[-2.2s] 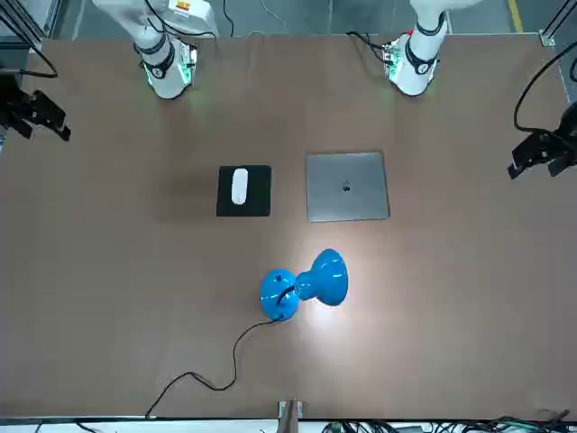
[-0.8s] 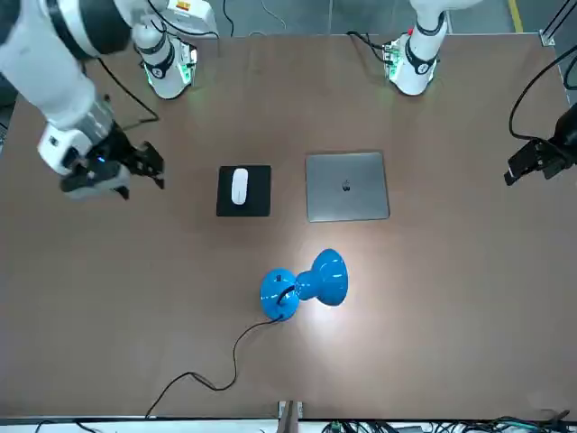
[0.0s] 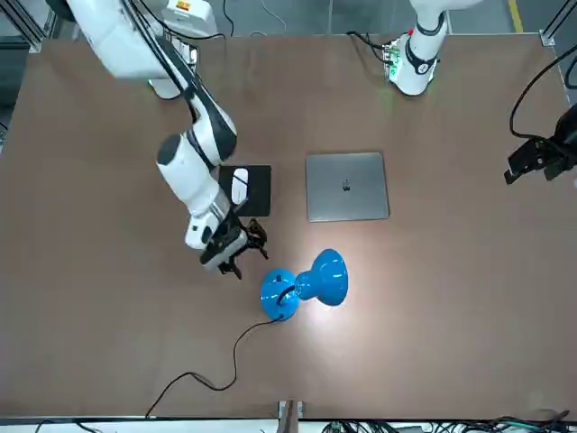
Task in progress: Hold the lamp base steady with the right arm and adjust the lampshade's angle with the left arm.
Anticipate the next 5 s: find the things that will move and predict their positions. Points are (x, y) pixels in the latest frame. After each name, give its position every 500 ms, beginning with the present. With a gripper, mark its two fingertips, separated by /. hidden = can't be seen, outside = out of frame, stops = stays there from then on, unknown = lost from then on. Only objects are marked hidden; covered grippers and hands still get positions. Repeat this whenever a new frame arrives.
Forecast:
left gripper: (241, 279)/(267, 259) (263, 302)/(285, 278) (268, 307)/(287, 286) (274, 311)/(289, 295) (277, 313)/(289, 298) (278, 312)/(289, 298) stops
right gripper: (508, 184)/(548, 180) (492, 187)/(534, 188) (470, 192)/(511, 206) (447, 196)/(488, 224) (420, 198)/(456, 236) (391, 198)/(418, 242) (361, 198)/(380, 248) (340, 212)/(354, 264) (328, 232)/(340, 283) (317, 245)/(330, 295) (308, 253)/(320, 302)

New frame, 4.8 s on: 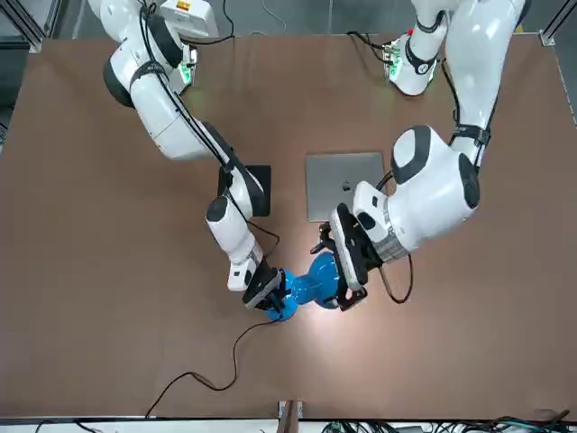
right gripper: (311, 253)/(324, 302) (303, 253)/(314, 302) (302, 259)/(313, 307) (299, 265)/(311, 312) (297, 269)/(308, 313) (296, 272)/(305, 313) (294, 275)/(303, 313) (295, 276)/(301, 312) (295, 277)/(304, 311) (295, 280)/(309, 309) (294, 282)/(315, 308)

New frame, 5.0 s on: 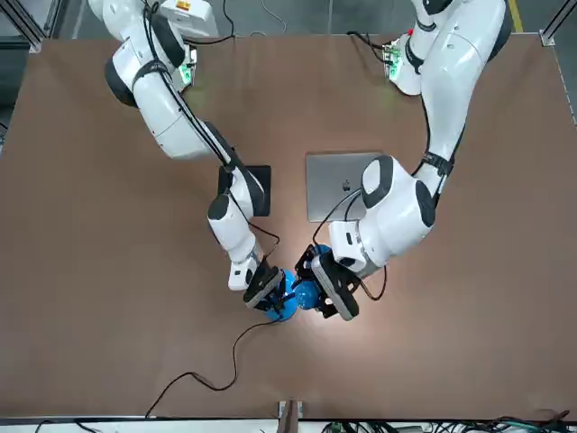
blue lampshade: (319, 277) (317, 275) (315, 272) (313, 273) (312, 273) (308, 272) (306, 272) (309, 274) (310, 270) stops
right gripper: (294, 282)/(315, 308) (292, 281)/(314, 305) (289, 280)/(313, 303) (288, 282)/(311, 305) (287, 282)/(309, 307) (284, 282)/(307, 307) (282, 283)/(303, 312) (281, 282)/(312, 315) (283, 277)/(312, 306) (294, 263)/(326, 289) (353, 226)/(389, 251)

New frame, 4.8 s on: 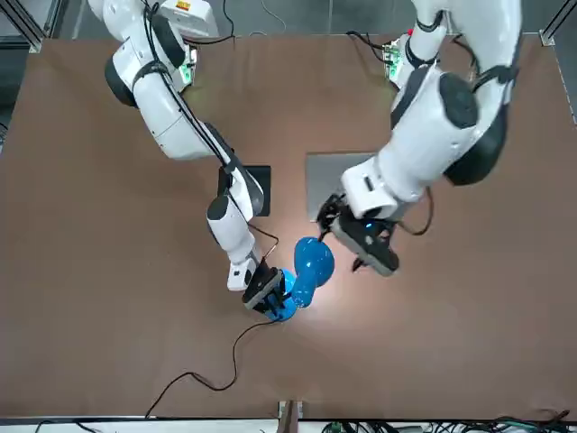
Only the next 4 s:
left gripper: (277, 316)/(286, 305) (273, 318)/(285, 305) (273, 318)/(285, 304) (272, 318)/(289, 298) (267, 314)/(288, 292) (259, 308)/(283, 285) (204, 256)/(233, 239) (142, 205)/(175, 195) (70, 154)/(104, 154)
right gripper: (319, 241)/(352, 272) (405, 203)/(443, 221) (486, 161)/(527, 169) (499, 174)/(541, 178) (509, 181)/(551, 182) (515, 184)/(558, 182) (520, 182)/(564, 179) (523, 180)/(568, 177) (524, 180)/(569, 177)

